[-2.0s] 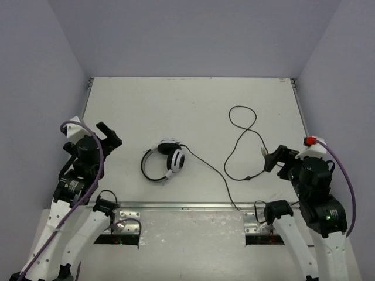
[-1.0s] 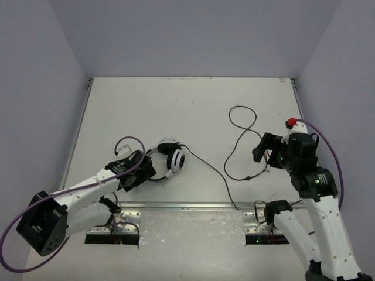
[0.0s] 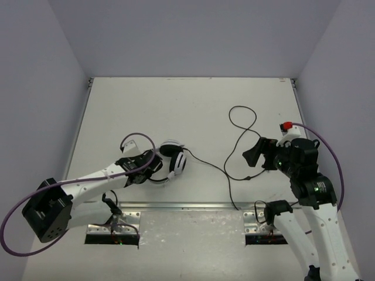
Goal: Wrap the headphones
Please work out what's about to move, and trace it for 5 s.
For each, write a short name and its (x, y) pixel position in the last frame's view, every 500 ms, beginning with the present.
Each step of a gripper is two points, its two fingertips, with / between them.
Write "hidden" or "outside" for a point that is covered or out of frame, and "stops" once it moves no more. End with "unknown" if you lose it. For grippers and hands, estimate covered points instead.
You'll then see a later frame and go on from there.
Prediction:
white and black headphones: (168, 161) (177, 138) (186, 115) (176, 67) (176, 96) (189, 137) (207, 160) (203, 163) (205, 147) (190, 106) (205, 59)
black headphone cable: (236, 157) (240, 157) (244, 157) (237, 143) (237, 149) (243, 155) (238, 166) (238, 162) (240, 162) (230, 147) (224, 133)
robot's left gripper: (143, 173)/(145, 172) (149, 148)/(151, 148) (150, 114)/(152, 114) (135, 74)/(138, 73) (140, 96)/(142, 95) (168, 125)/(170, 125) (186, 142)/(187, 143) (179, 144)/(181, 145) (178, 131)/(180, 132) (161, 91)/(163, 91) (169, 59)/(171, 58)
robot's right gripper: (244, 153)/(264, 154) (227, 151)/(241, 142) (203, 157)/(208, 149) (207, 159)/(207, 159) (217, 148)/(217, 147) (208, 144)/(208, 143) (207, 125)/(207, 124) (221, 112)/(221, 112) (212, 121)/(213, 120) (196, 127)/(197, 126) (195, 143)/(195, 143)

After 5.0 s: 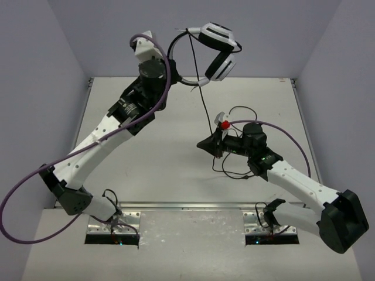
white and black headphones: (208, 54) (198, 74) (184, 125) (192, 137) (198, 135) (196, 136) (198, 144) (193, 138) (189, 131) (202, 139) (207, 146)
black headphone cable: (224, 132) (224, 139) (230, 149) (226, 150) (226, 149) (222, 147) (219, 146) (218, 144) (221, 142) stops
robot's left gripper: (170, 61)/(172, 60) (162, 80)/(164, 79) (152, 129)/(154, 129) (164, 136)/(166, 136) (167, 132)/(169, 132) (166, 135)/(168, 135) (168, 136)/(170, 136) (162, 132)/(164, 132) (157, 131)/(159, 131) (172, 134)/(174, 135) (176, 136)/(178, 137)
robot's right gripper: (196, 145)/(196, 144) (193, 151)/(193, 150) (194, 136)/(194, 136) (198, 123)/(199, 122) (183, 126)/(184, 125) (191, 115)/(191, 114) (201, 104)/(201, 103) (209, 100)/(209, 99) (215, 96)/(215, 96) (212, 95)/(213, 95) (203, 96)/(203, 95)

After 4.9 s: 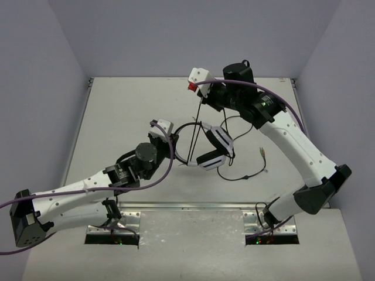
white and black headphones: (207, 146) (203, 145) (203, 146) (199, 139) (193, 109) (187, 76) (181, 69) (177, 108) (180, 140) (188, 149) (192, 151)
black headphone cable: (221, 143) (222, 145) (221, 145) (215, 138) (208, 132) (196, 126) (191, 135) (197, 159) (203, 169) (207, 165) (210, 162)
robot's left gripper: (177, 136)/(179, 136) (172, 135)/(173, 135) (171, 134)/(173, 135) (172, 124)/(174, 125) (168, 101)/(170, 101) (146, 81)/(148, 80) (146, 74)/(148, 73) (146, 109)/(148, 108) (152, 137)/(153, 137) (158, 143)/(160, 143) (161, 141)/(163, 142)
robot's right gripper: (204, 95)/(205, 95) (207, 100)/(208, 100) (207, 103)/(207, 103) (202, 103)/(204, 100) (182, 119)/(184, 116) (172, 153)/(172, 153) (175, 175)/(176, 174) (173, 163)/(173, 162) (179, 135)/(179, 134) (192, 100)/(192, 100) (200, 94)/(200, 94)

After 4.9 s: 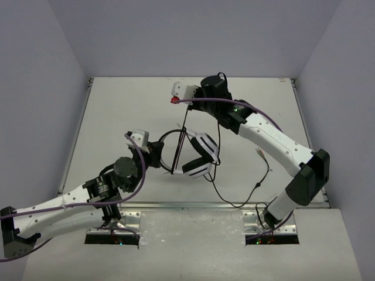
white and black headphones: (193, 153) (184, 140) (187, 132) (191, 122) (195, 112) (195, 104) (186, 101) (176, 105) (175, 126) (178, 136) (183, 134)
black headphone cable: (211, 163) (205, 158) (204, 154) (200, 156) (197, 159) (193, 161) (189, 161) (193, 164) (203, 166) (201, 154) (199, 142)
robot's left gripper: (162, 142)/(164, 143) (148, 126)/(150, 127) (152, 116)/(154, 116) (146, 104)/(148, 104) (158, 87)/(160, 86) (162, 97)/(164, 96) (152, 103)/(154, 102) (142, 105)/(144, 104) (143, 130)/(145, 130) (149, 132)/(151, 132) (152, 132)/(154, 132)
robot's right gripper: (200, 94)/(200, 94) (198, 111)/(198, 111) (182, 131)/(182, 130) (172, 128)/(172, 127) (173, 162)/(173, 162) (174, 176)/(174, 175) (168, 178)/(168, 177) (173, 177)/(173, 177) (178, 140)/(178, 140) (187, 108)/(188, 107) (200, 79)/(201, 79)

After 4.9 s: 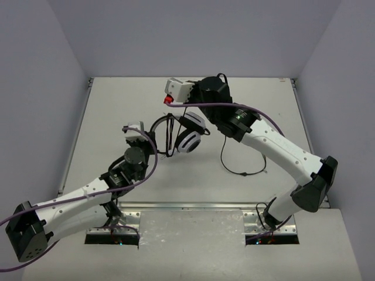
white and black headphones: (182, 133) (192, 140) (195, 143) (192, 140) (191, 143) (191, 132) (179, 94) (170, 79) (167, 102) (173, 125) (182, 141)
black headphone cable: (199, 142) (199, 142) (195, 142) (195, 137) (195, 141) (189, 135) (177, 113) (166, 111) (163, 128) (169, 138) (178, 142)
robot's left gripper: (152, 133)/(154, 132) (164, 133)/(166, 134) (166, 133)/(168, 134) (162, 130)/(164, 130) (162, 130)/(164, 130) (156, 114)/(158, 114) (140, 89)/(142, 88) (136, 75)/(138, 73) (133, 102)/(135, 101) (141, 137)/(143, 136) (155, 139)/(157, 139)
robot's right gripper: (199, 81)/(200, 80) (192, 86)/(192, 85) (170, 97)/(171, 96) (197, 86)/(197, 85) (194, 106)/(195, 105) (180, 117)/(182, 111) (164, 132)/(165, 130) (165, 163)/(165, 162) (170, 171)/(170, 170) (175, 144)/(175, 143) (193, 103)/(193, 102)

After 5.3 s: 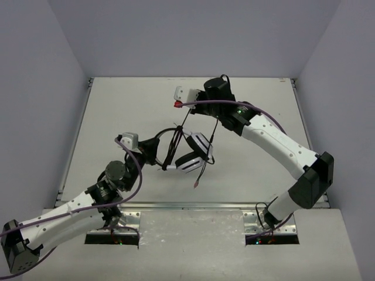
white and black headphones: (187, 150) (190, 148) (189, 133) (187, 115) (186, 111) (186, 108) (185, 112) (183, 112) (183, 113) (180, 110) (175, 106)
black headphone cable: (183, 145) (184, 141) (178, 130) (172, 117) (171, 115) (171, 115) (171, 119) (166, 116) (166, 113) (163, 111) (160, 109)
robot's left gripper: (157, 138)/(159, 139) (162, 141)/(164, 142) (158, 131)/(160, 132) (148, 103)/(150, 103) (149, 99)/(152, 99) (146, 99)/(149, 98) (148, 101)/(150, 101) (140, 101)/(142, 100) (145, 100)/(147, 100) (140, 99)/(142, 99) (137, 97)/(139, 97)
robot's right gripper: (201, 99)/(201, 98) (204, 96)/(204, 96) (192, 116)/(192, 115) (176, 130)/(176, 129) (169, 144)/(169, 141) (166, 144)/(167, 138) (164, 149)/(165, 141) (166, 132)/(168, 128) (161, 122)/(165, 114) (166, 112)/(173, 103) (173, 129)/(175, 125)

